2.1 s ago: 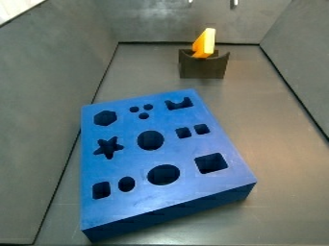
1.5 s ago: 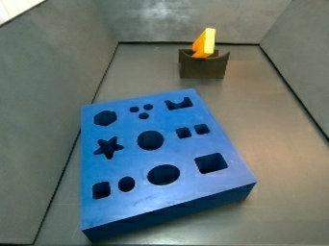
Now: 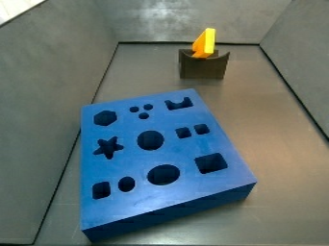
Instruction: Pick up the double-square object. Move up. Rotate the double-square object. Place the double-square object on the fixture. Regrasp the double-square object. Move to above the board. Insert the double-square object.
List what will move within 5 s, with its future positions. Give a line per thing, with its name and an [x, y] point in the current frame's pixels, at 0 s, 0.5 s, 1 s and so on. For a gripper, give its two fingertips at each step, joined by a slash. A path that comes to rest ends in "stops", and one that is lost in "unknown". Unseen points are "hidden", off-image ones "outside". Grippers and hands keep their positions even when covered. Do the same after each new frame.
yellow double-square peg: [204, 44] [204, 44] [204, 44] [204, 44] [204, 44] [204, 44] [206, 45] [202, 22] [199, 3] hidden [178, 1]
gripper: outside outside outside outside [229, 18]/[194, 18] [226, 37]/[193, 38] [216, 49]/[201, 50] [213, 26]/[197, 26] outside outside outside

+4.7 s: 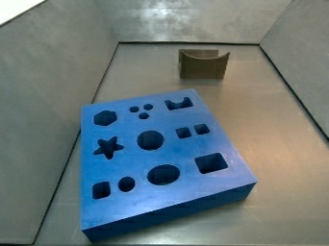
yellow double-square peg: hidden [178, 1] [164, 5] [156, 10] [157, 14] [161, 18] [171, 25] [178, 30] [189, 36] [200, 57] [199, 75]
gripper: outside outside outside outside outside outside outside outside [199, 2]/outside [205, 36]/[191, 24] [206, 66]/[193, 52]

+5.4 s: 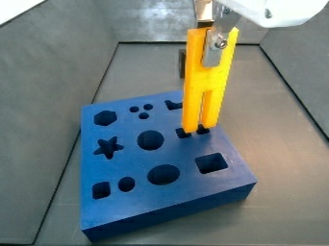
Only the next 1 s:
yellow double-square peg: [207, 81] [201, 88] [198, 98]
gripper: [214, 68]/[200, 55] [206, 76]/[194, 62] [204, 85]/[193, 71]

